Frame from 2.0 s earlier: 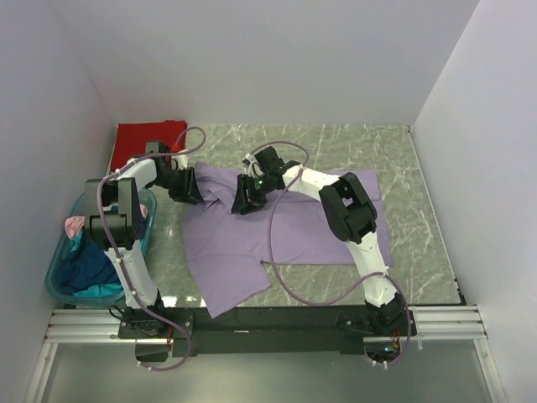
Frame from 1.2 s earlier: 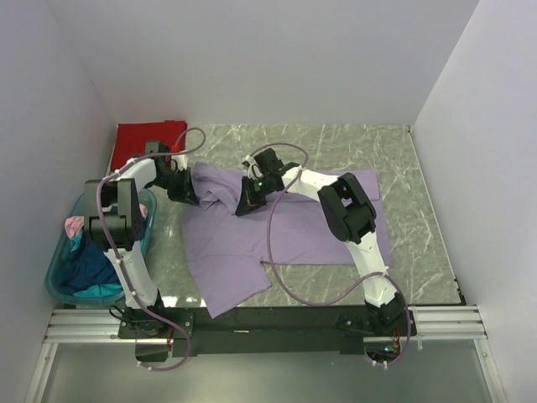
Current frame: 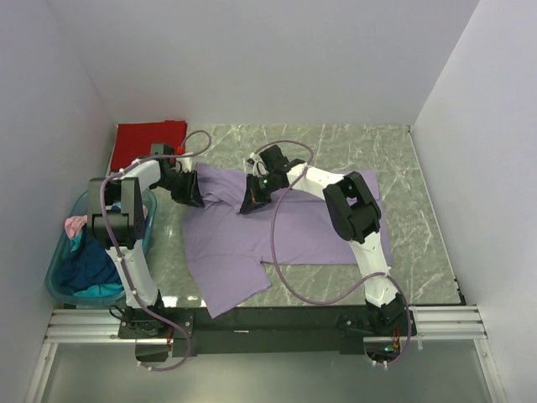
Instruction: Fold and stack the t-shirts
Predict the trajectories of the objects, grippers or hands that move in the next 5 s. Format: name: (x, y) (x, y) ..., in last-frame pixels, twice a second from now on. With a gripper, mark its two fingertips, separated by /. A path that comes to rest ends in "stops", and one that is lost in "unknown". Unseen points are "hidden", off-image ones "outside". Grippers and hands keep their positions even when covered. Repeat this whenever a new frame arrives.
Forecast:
robot's left gripper: (199, 205)/(204, 205) (202, 203)/(202, 203) (196, 194)/(196, 194) (195, 214)/(195, 214) (199, 220)/(199, 220) (201, 227)/(201, 227) (174, 167)/(185, 170) (180, 164)/(188, 163) (192, 167)/(199, 167) (188, 173)/(195, 173) (188, 175)/(188, 175)
robot's right gripper: (242, 212)/(242, 212) (242, 212)/(242, 212) (246, 216)/(246, 216) (249, 218)/(249, 218) (251, 220)/(251, 220) (252, 222)/(252, 222) (256, 217)/(262, 216) (337, 175)/(342, 175) (361, 178)/(365, 179) (361, 183)/(366, 183) (364, 181)/(369, 181)

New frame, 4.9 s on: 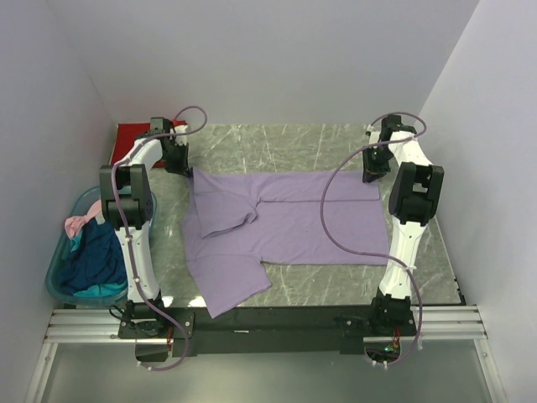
robot's left gripper: (189, 175)/(189, 175) (179, 173)/(186, 173) (179, 163)/(186, 163) (190, 184)/(197, 182) (196, 192)/(196, 192) (195, 198)/(195, 198) (195, 195)/(196, 195) stops
robot's right gripper: (364, 181)/(368, 182) (364, 180)/(369, 180) (332, 160)/(339, 160) (264, 191)/(269, 189) (255, 200)/(260, 198) (254, 203)/(259, 201) (249, 221)/(257, 219) (246, 221)/(252, 220) (246, 217)/(252, 216) (248, 216)/(248, 216) (255, 220)/(255, 220)

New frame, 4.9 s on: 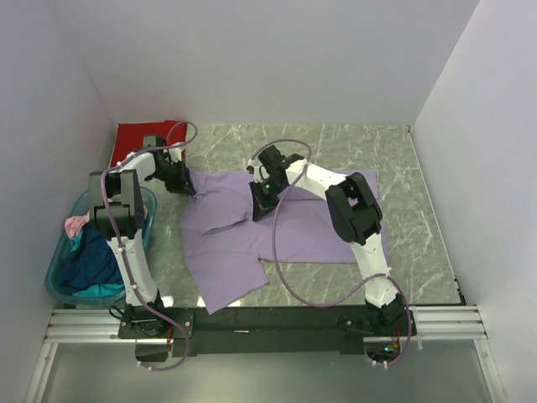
purple t-shirt: (274, 225) (275, 225) (275, 225) (275, 225) (275, 225) (277, 219) (279, 212) stops
robot's left gripper: (195, 193)/(195, 193) (194, 193)/(195, 192) (190, 191)/(197, 189) (188, 170)/(195, 169) (202, 186)/(206, 185) (204, 181)/(209, 179) (196, 167)/(211, 165) (178, 173)/(194, 186) (185, 211)/(194, 224) (184, 216)/(193, 229) (195, 247)/(199, 257)
robot's right gripper: (254, 220)/(254, 220) (264, 220)/(264, 220) (261, 221)/(270, 220) (326, 173)/(331, 173) (351, 189)/(353, 188) (364, 177)/(365, 177) (360, 159)/(381, 152) (370, 212)/(387, 197) (380, 258)/(386, 249) (378, 257)/(385, 247) (382, 252)/(382, 252)

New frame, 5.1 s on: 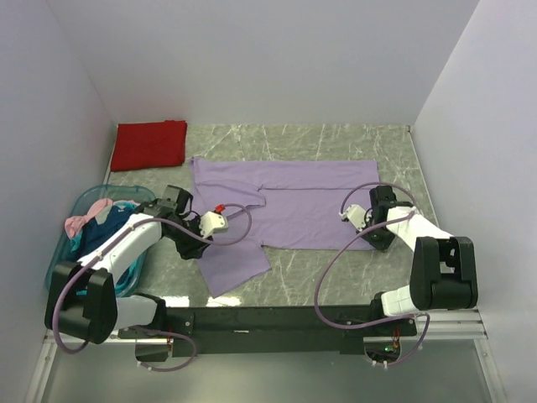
purple t-shirt: (279, 212) (278, 213) (277, 214) (276, 215) (277, 213) (277, 213) (277, 214) (277, 214) (278, 203) (280, 198) (281, 197)
robot's left gripper: (199, 247)/(201, 257) (199, 251)/(200, 257) (195, 258)/(195, 258) (192, 246)/(192, 246) (194, 237)/(194, 237) (194, 239)/(194, 239) (194, 241)/(194, 241) (192, 242)/(192, 242) (190, 216)/(190, 216) (194, 197)/(194, 197) (196, 196)/(196, 196)
robot's right gripper: (381, 249)/(381, 249) (379, 245)/(379, 245) (384, 244)/(384, 244) (389, 241)/(389, 241) (383, 249)/(388, 240) (376, 254)/(382, 243) (378, 253)/(378, 252) (379, 247)/(379, 247) (383, 228)/(383, 228) (380, 210)/(380, 210) (377, 204)/(377, 204)

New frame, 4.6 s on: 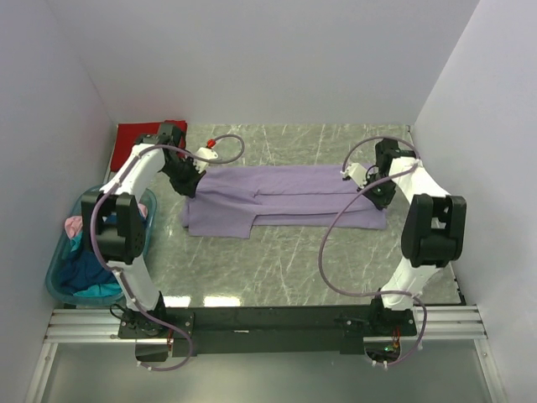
robot's left gripper: (194, 196)/(194, 196) (196, 195)/(196, 195) (197, 193)/(199, 195) (175, 195)/(183, 200) (180, 213)/(188, 215) (187, 219)/(187, 219) (184, 230)/(184, 230) (182, 224)/(188, 225) (187, 246)/(194, 247) (190, 247)/(199, 248) (193, 242)/(201, 242)
robot's right gripper: (380, 209)/(380, 209) (377, 204)/(377, 204) (375, 203)/(378, 198) (384, 195)/(398, 187) (374, 215)/(388, 215) (378, 220)/(382, 220) (387, 229)/(389, 229) (339, 210)/(348, 208) (267, 243)/(278, 238) (245, 250)/(258, 246) (241, 243)/(249, 241)

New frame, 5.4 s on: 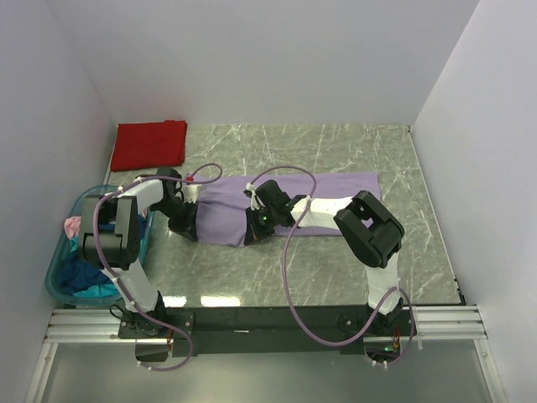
purple t-shirt: (284, 207) (284, 206) (285, 206) (285, 206) (285, 206) (285, 206) (285, 206) (286, 205) (286, 204) (288, 206) (294, 210)
robot's left gripper: (197, 240)/(197, 240) (199, 227)/(199, 227) (200, 191)/(200, 191) (201, 190)/(201, 190) (203, 207)/(203, 207) (196, 219)/(203, 216) (208, 204)/(209, 204) (215, 199)/(215, 198) (202, 173)/(208, 173) (220, 203)/(220, 203) (218, 213)/(218, 213)
robot's right gripper: (245, 243)/(245, 243) (243, 237)/(243, 237) (245, 202)/(245, 202) (249, 204)/(249, 204) (252, 203)/(252, 203) (255, 210)/(258, 210) (248, 205)/(248, 205) (248, 212)/(248, 212) (275, 187)/(282, 187) (327, 196)/(334, 193) (335, 214)/(341, 211)

